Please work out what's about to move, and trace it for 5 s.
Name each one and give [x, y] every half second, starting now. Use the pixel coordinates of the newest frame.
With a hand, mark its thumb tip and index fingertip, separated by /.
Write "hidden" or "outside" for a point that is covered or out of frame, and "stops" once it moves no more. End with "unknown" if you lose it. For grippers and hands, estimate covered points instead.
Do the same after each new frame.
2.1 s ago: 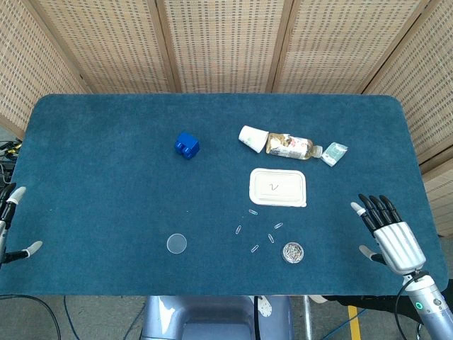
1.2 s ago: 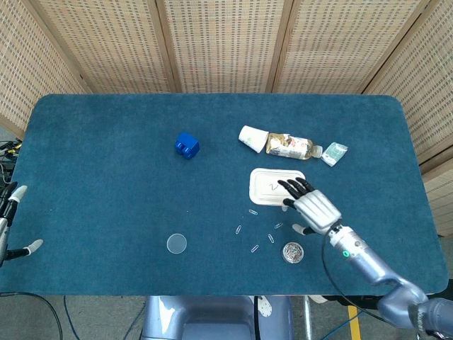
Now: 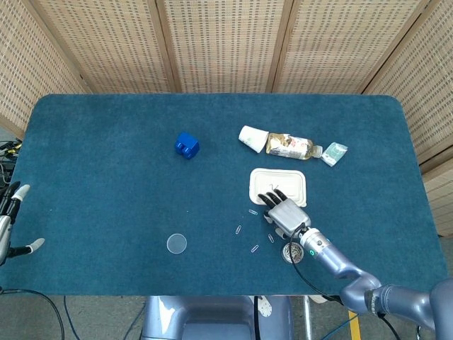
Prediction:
left robot hand: [44, 239]/[29, 186] [44, 239]/[29, 186] [45, 239]/[30, 186] [45, 240]/[31, 186] [48, 241]/[36, 187] [49, 242]/[39, 189] [49, 242]/[38, 189] [49, 242]/[38, 189] [49, 242]/[38, 188] [48, 242]/[37, 188] [47, 240]/[34, 186]
right robot hand: [276, 229]/[271, 222] [276, 229]/[273, 223] [277, 227]/[275, 225] [278, 226]/[276, 224] [282, 224]/[280, 222] [282, 231]/[280, 229] [285, 249]/[284, 246] [285, 252]/[284, 249] [285, 252]/[284, 248] [281, 242]/[279, 237] [267, 223]/[264, 217]

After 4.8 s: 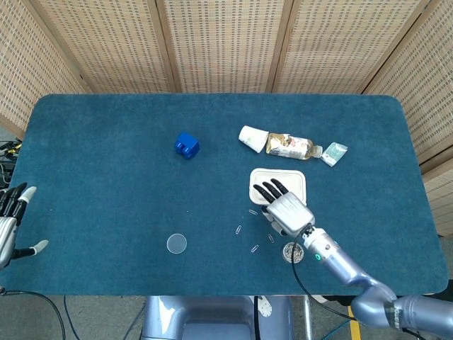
right robot hand: [272, 224]/[270, 220] [257, 220]/[253, 212] [249, 217]/[246, 207] [249, 215]/[245, 207] [251, 216]/[248, 208] [253, 214]/[251, 210] [255, 212]/[253, 210] [258, 213]/[257, 211] [268, 220]/[265, 218] [290, 242]/[288, 240] [290, 251]/[288, 248]

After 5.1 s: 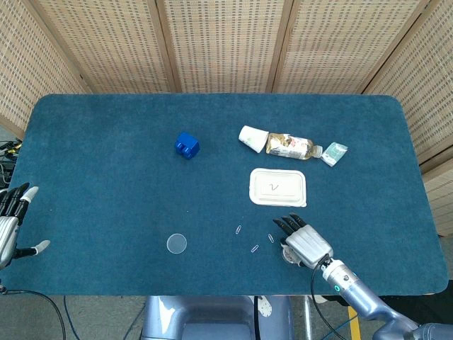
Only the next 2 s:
right robot hand: [290, 251]/[287, 249] [289, 253]/[287, 251] [290, 257]/[287, 251] [296, 258]/[288, 243] [315, 251]/[298, 214]

